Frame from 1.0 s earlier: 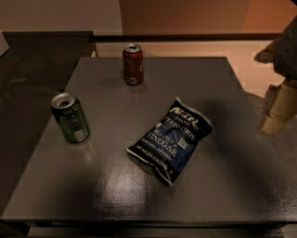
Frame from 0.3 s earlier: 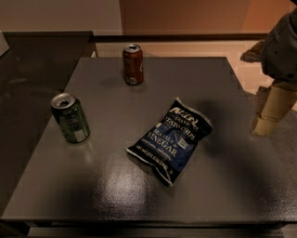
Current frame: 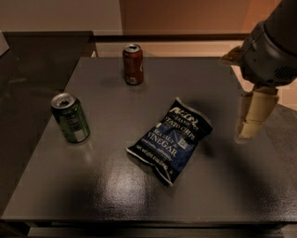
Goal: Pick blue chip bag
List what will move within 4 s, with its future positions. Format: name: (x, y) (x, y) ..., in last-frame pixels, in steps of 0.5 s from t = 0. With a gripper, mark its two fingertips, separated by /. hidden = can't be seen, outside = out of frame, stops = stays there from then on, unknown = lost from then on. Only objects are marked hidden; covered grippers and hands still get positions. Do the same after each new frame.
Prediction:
blue chip bag: (170, 140) (170, 140) (170, 140) (170, 140) (170, 140) (172, 142) (177, 131) (183, 114) (190, 97)
robot gripper: (219, 62)/(239, 141) (189, 73)/(223, 150) (166, 86)/(212, 159) (153, 99)/(207, 166) (145, 113)/(203, 172) (149, 132)/(189, 168) (155, 126)/(184, 154) (162, 107)/(185, 136) (168, 88)/(185, 118)

